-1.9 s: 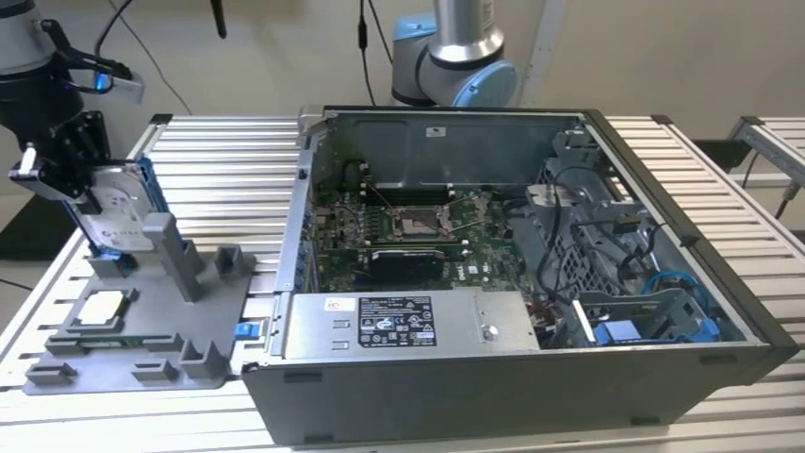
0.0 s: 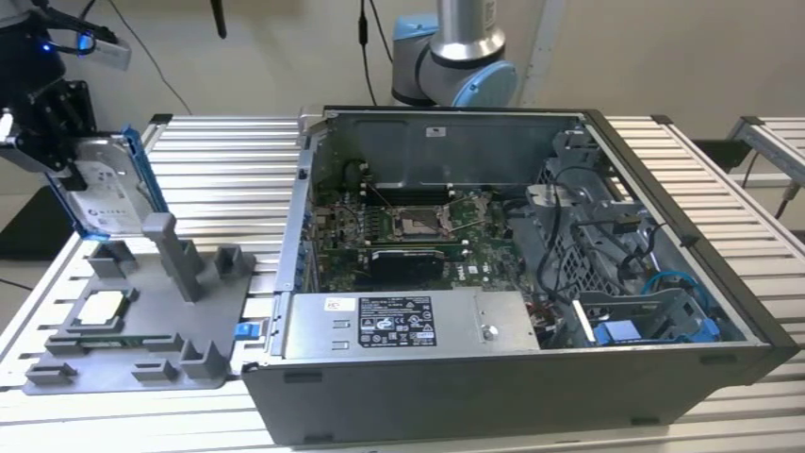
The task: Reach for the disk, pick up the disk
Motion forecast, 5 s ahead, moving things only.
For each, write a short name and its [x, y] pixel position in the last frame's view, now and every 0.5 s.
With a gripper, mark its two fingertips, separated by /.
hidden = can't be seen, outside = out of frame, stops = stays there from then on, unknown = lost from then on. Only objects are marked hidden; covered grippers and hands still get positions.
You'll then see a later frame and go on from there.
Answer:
hard disk in blue caddy: [106, 186] [103, 181] [101, 176] [98, 172] [98, 168] [100, 163] [97, 154] [89, 141] [83, 130] [79, 123] [74, 115]
gripper: [85, 184]/[85, 184] [81, 176]/[81, 176] [75, 169]/[75, 169] [74, 166]/[74, 166] [75, 166]/[75, 166] [78, 164]/[78, 164] [72, 153]/[72, 153] [63, 137]/[63, 137] [54, 123]/[54, 123] [53, 122]/[53, 122] [48, 117]/[48, 117]

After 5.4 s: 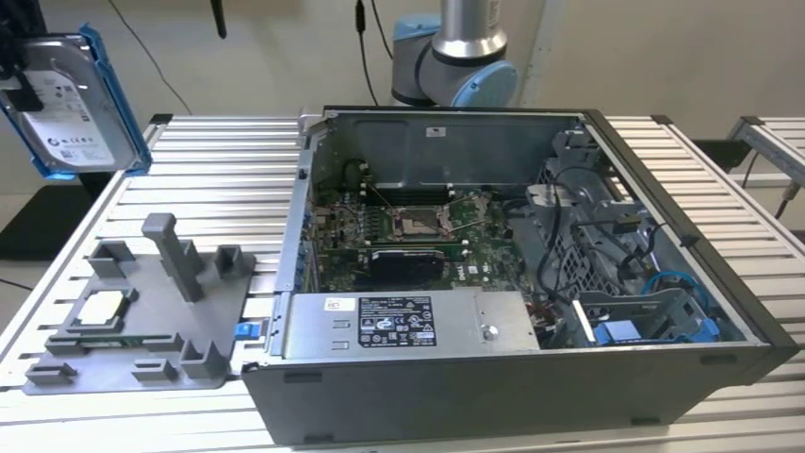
hard disk in blue caddy: [68, 106] [58, 89] [50, 76] [45, 67] [40, 58] [40, 56] [40, 55] [40, 55] [57, 55] [70, 55] [87, 55]
gripper: [40, 104]/[40, 104] [28, 85]/[28, 85] [19, 70]/[19, 70] [11, 58]/[11, 58] [7, 52]/[7, 52] [5, 49]/[5, 49] [5, 49]/[5, 49] [9, 49]/[9, 49] [23, 49]/[23, 49] [42, 49]/[42, 49] [58, 49]/[58, 49]

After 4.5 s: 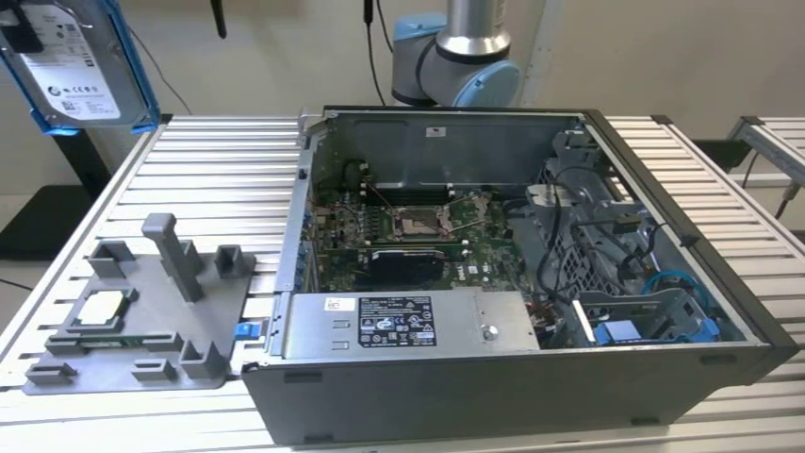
hard disk in blue caddy: [70, 55] [87, 55] [104, 55] [117, 55] [139, 55] [157, 55] [172, 55] [186, 55] [207, 55] [226, 55] [245, 55]
gripper: [42, 49]/[42, 49] [58, 49]/[58, 49] [74, 49]/[74, 49] [92, 49]/[92, 49] [111, 49]/[111, 49] [127, 49]/[127, 49] [144, 49]/[144, 49] [161, 49]/[161, 49] [180, 49]/[180, 49] [202, 48]/[202, 48] [221, 48]/[221, 48]

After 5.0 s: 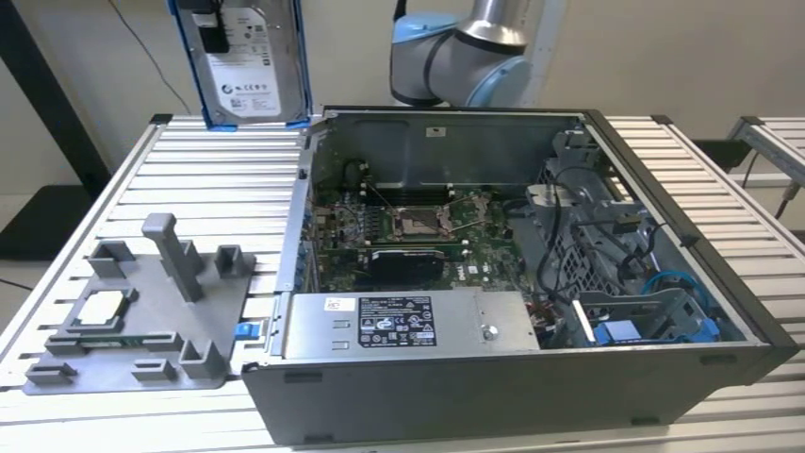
hard disk in blue caddy: [245, 55] [263, 55] [280, 55] [297, 54] [313, 54] [329, 54] [343, 54] [357, 54] [372, 54] [387, 54] [403, 54]
gripper: [221, 48]/[221, 48] [242, 48]/[242, 48] [259, 48]/[259, 48] [275, 48]/[275, 48] [291, 48]/[291, 48] [306, 48]/[306, 48] [322, 48]/[322, 48] [337, 48]/[337, 48] [353, 48]/[353, 48] [368, 48]/[368, 48] [384, 48]/[384, 48]

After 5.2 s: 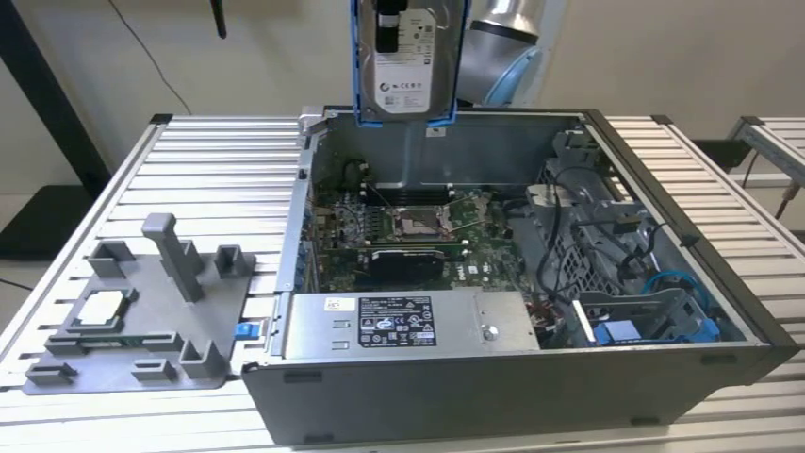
hard disk in blue caddy: [409, 54] [425, 53] [441, 53] [454, 53] [467, 53] [481, 53] [494, 53] [508, 53] [521, 53] [533, 53] [546, 53]
gripper: [390, 48]/[390, 48] [405, 48]/[405, 48] [420, 48]/[420, 48] [435, 48]/[435, 48] [449, 48]/[449, 48] [463, 48]/[463, 48] [476, 48]/[476, 48] [489, 48]/[489, 48] [502, 48]/[502, 48] [515, 48]/[515, 48] [528, 48]/[528, 48]

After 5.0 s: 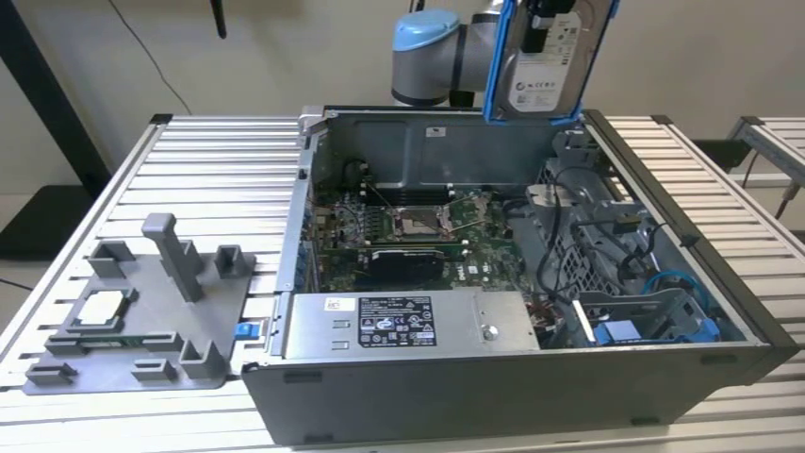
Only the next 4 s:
hard disk in blue caddy: [546, 53] [555, 53] [560, 53] [562, 54] [564, 55] [566, 56] [569, 58] [577, 64] [584, 70]
gripper: [528, 48]/[528, 48] [540, 48]/[540, 48] [543, 48]/[543, 48] [543, 48]/[543, 48] [543, 48]/[543, 48] [546, 50]/[546, 50] [550, 53]/[550, 53] [556, 58]/[556, 58] [563, 63]/[563, 63]

